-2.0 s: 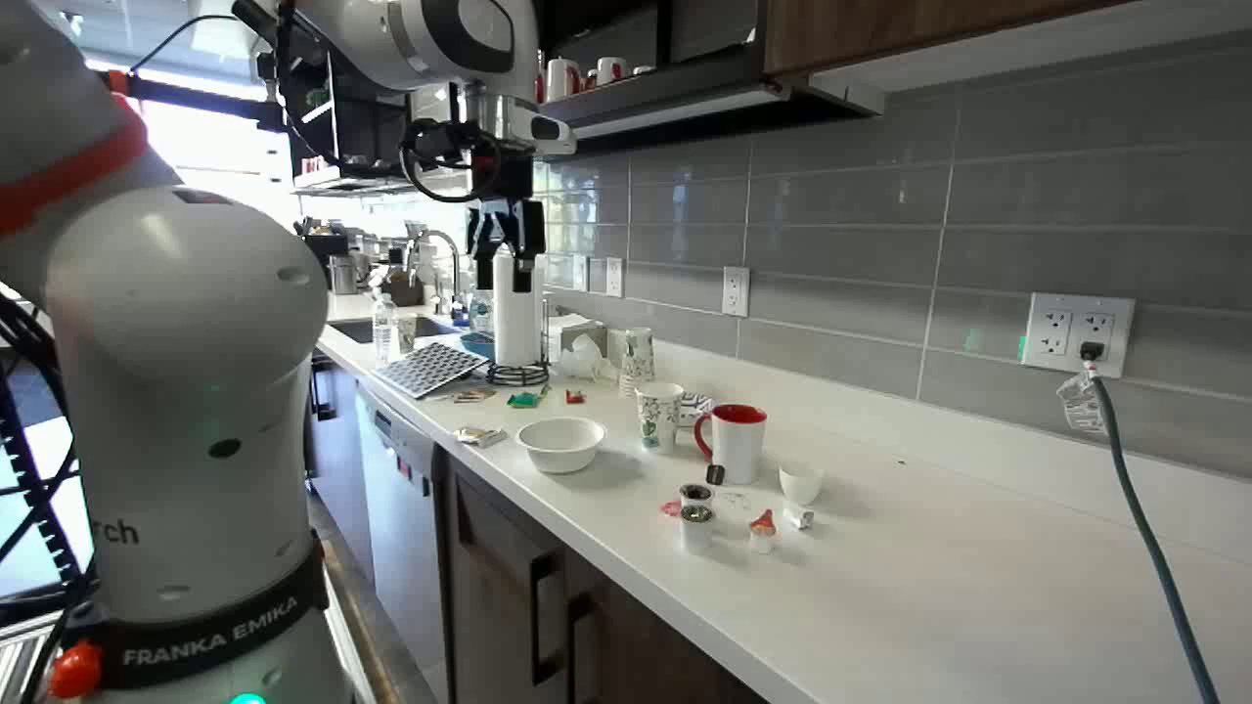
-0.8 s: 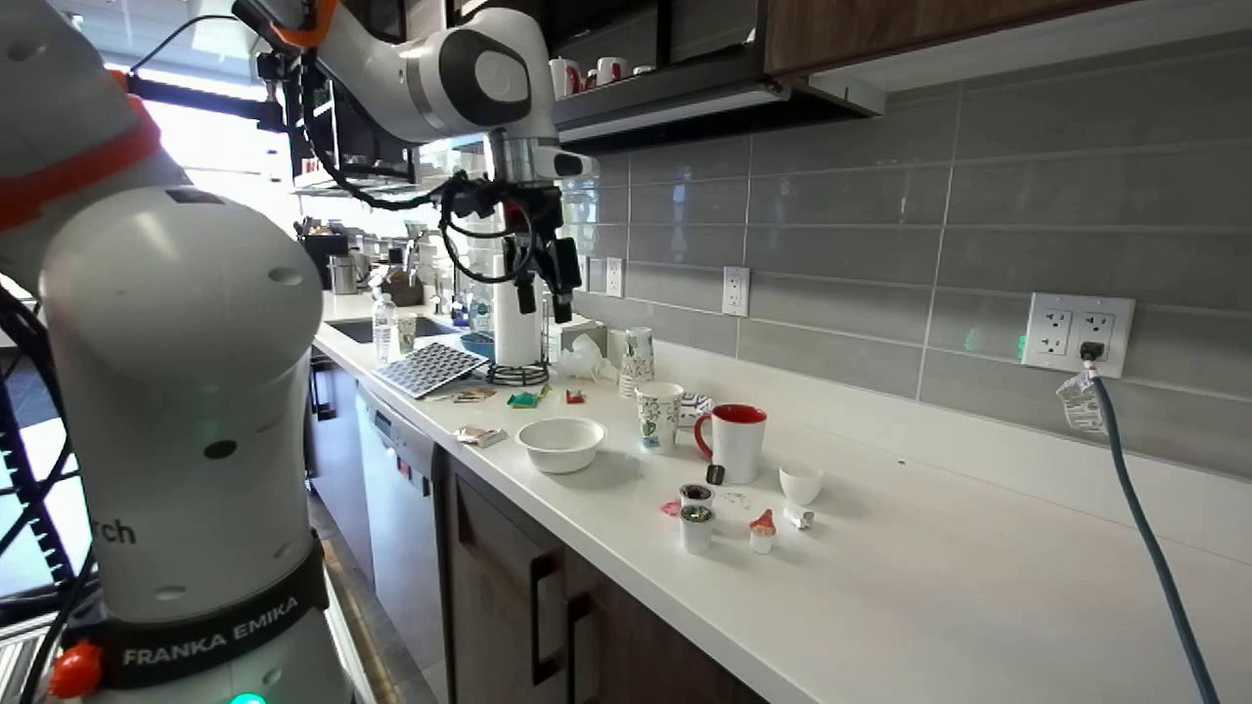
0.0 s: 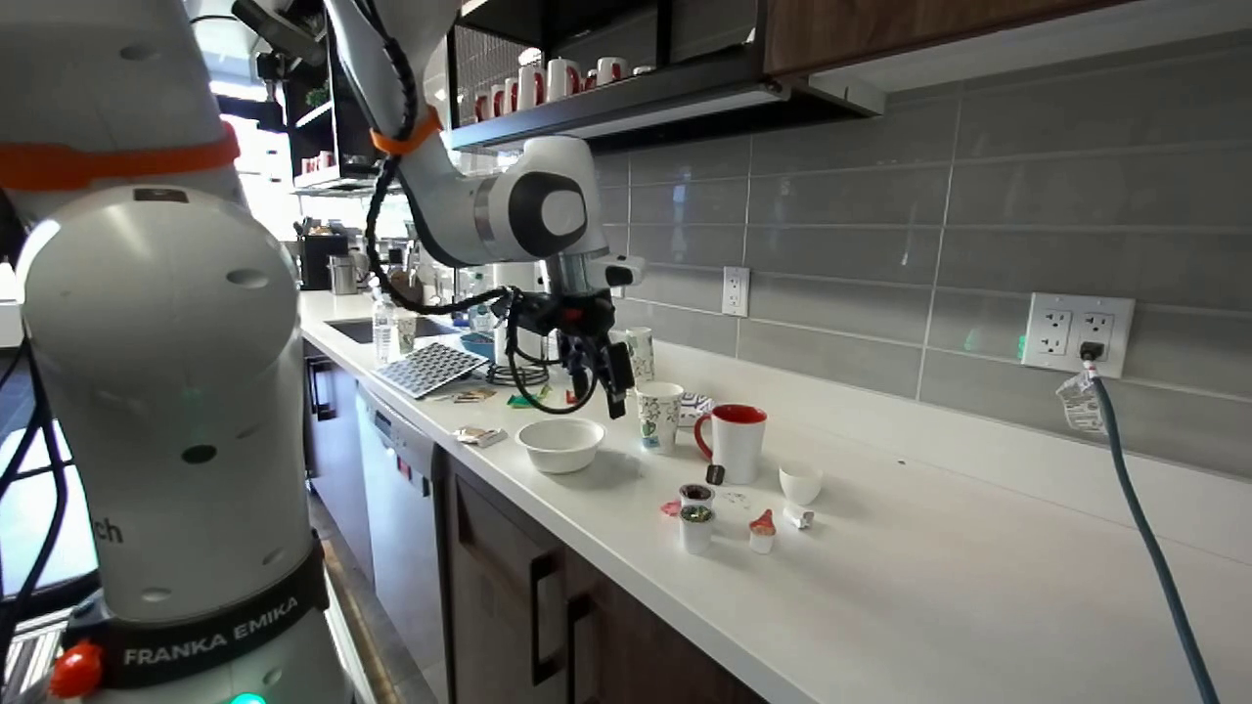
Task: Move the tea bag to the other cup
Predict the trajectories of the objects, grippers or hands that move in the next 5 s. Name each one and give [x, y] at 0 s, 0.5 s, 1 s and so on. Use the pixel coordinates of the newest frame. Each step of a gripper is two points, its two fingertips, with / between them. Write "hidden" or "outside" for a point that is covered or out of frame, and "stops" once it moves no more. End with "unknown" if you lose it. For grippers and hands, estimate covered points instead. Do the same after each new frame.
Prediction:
gripper: [618, 414]/[584, 398] [621, 418]/[588, 401] [634, 447]/[605, 431] [652, 463]/[623, 447] [653, 463]/[624, 447] [675, 457]/[650, 442] [681, 462]/[658, 446] [687, 473]/[655, 456] [711, 476]/[673, 463] [720, 482]/[681, 469] [731, 481]/[692, 470]

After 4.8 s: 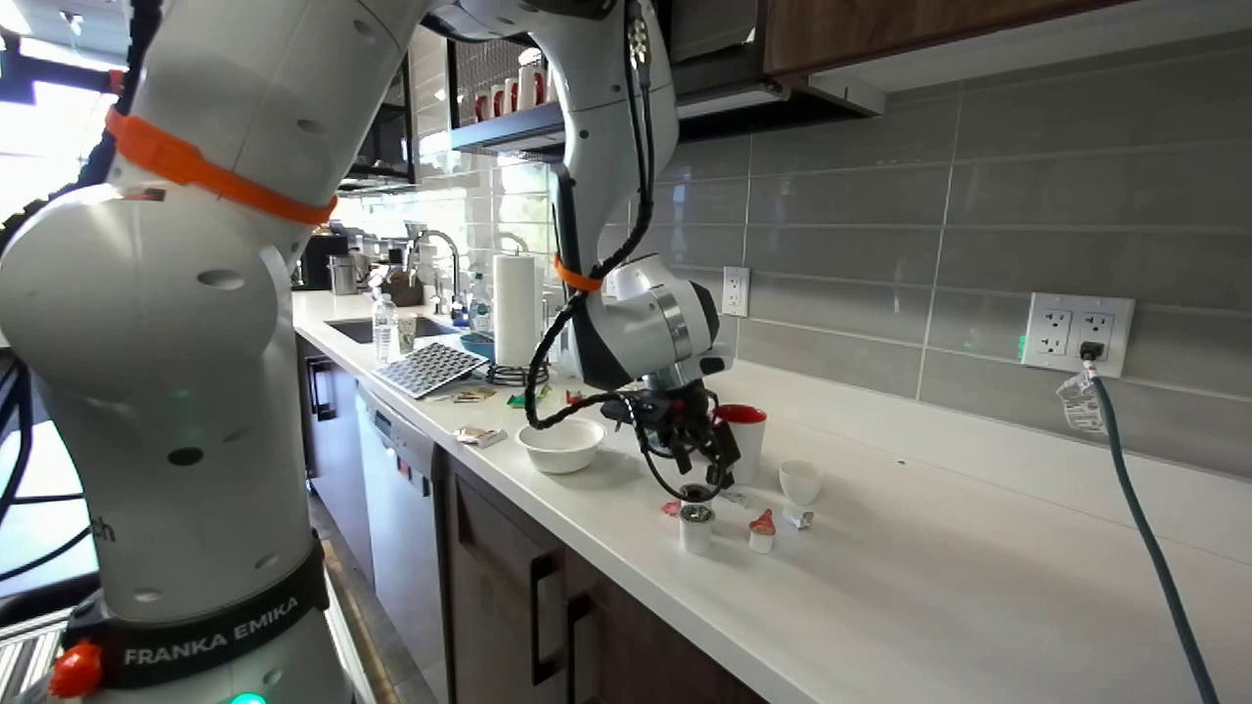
tea bag with black tag: [724, 463] [724, 463] [724, 463] [724, 463] [725, 463] [726, 459] [727, 453] [728, 446] [736, 438] [737, 431] [741, 422]
gripper: [727, 483]/[688, 470] [732, 481]/[700, 472] [731, 485]/[707, 477] [738, 481]/[699, 470] [730, 480]/[708, 473] [717, 476]/[716, 476] [713, 467]/[712, 467] [724, 449]/[723, 449] [738, 436]/[737, 436] [741, 419]/[740, 419] [746, 392]/[745, 392]

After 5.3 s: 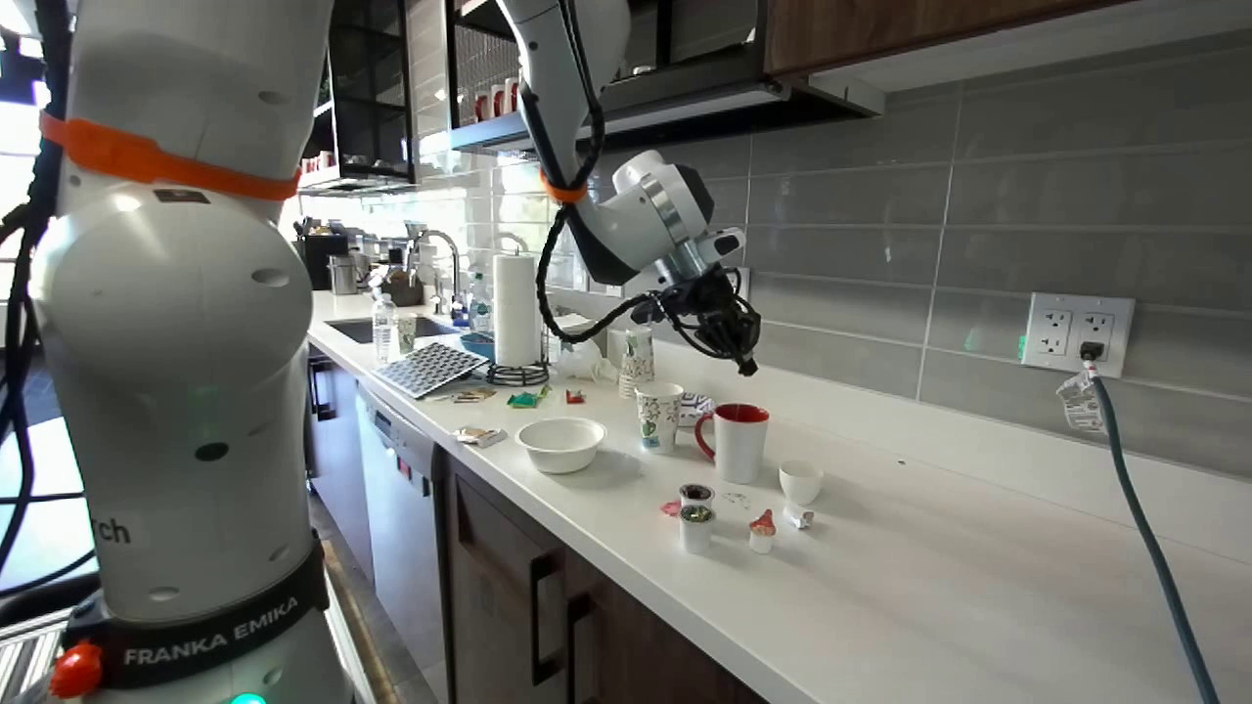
tea bag with black tag: [743, 417] [747, 410] [757, 386] [772, 366] [785, 368] [795, 369] [796, 370] [809, 380] [813, 395] [811, 405] [813, 421]
gripper: [752, 372]/[751, 372] [764, 338]/[764, 338] [775, 311]/[774, 311] [793, 283]/[792, 283] [807, 270]/[807, 271] [819, 282]/[819, 282] [819, 281]/[819, 281] [828, 288]/[828, 288] [834, 305]/[833, 305] [835, 321]/[835, 321] [834, 340]/[834, 340]

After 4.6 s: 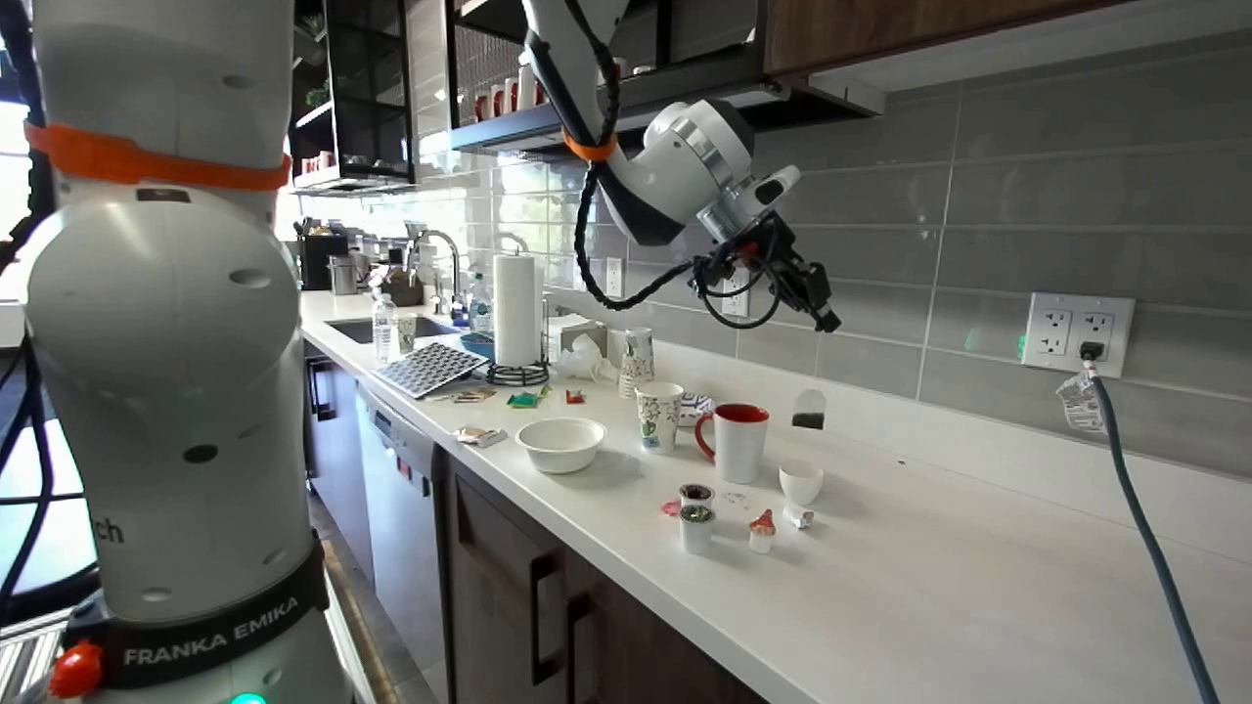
tea bag with black tag: [810, 407] [813, 425] [814, 448] [815, 450] [812, 454] [810, 458] [804, 458] [799, 460] [800, 470] stops
gripper: [835, 325]/[834, 325] [834, 343]/[834, 343] [833, 362]/[833, 362] [836, 370]/[836, 370] [834, 379]/[833, 378] [828, 376]/[827, 376] [816, 372]/[816, 372] [810, 375]/[809, 375] [806, 391]/[806, 391] [811, 399]/[804, 397] [823, 379]/[799, 371]

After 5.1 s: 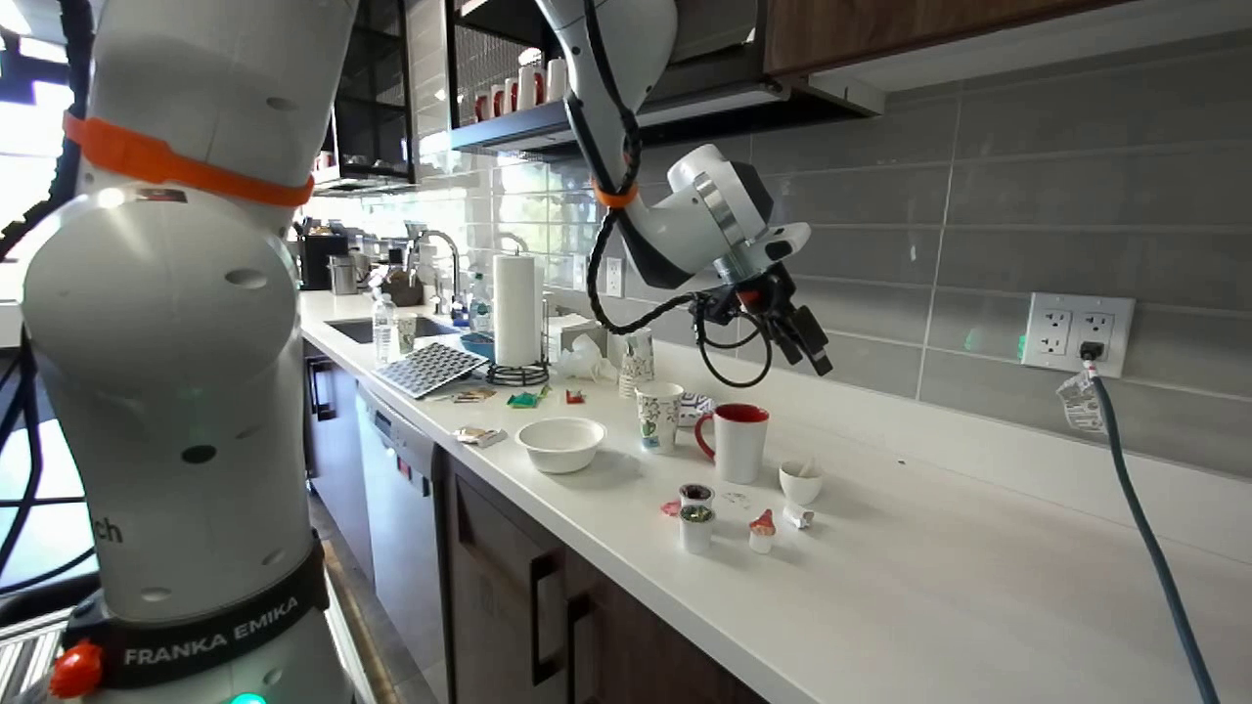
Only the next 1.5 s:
gripper: [825, 371]/[798, 362] [812, 350]/[785, 340] [781, 331]/[756, 324] [748, 315]/[725, 309]

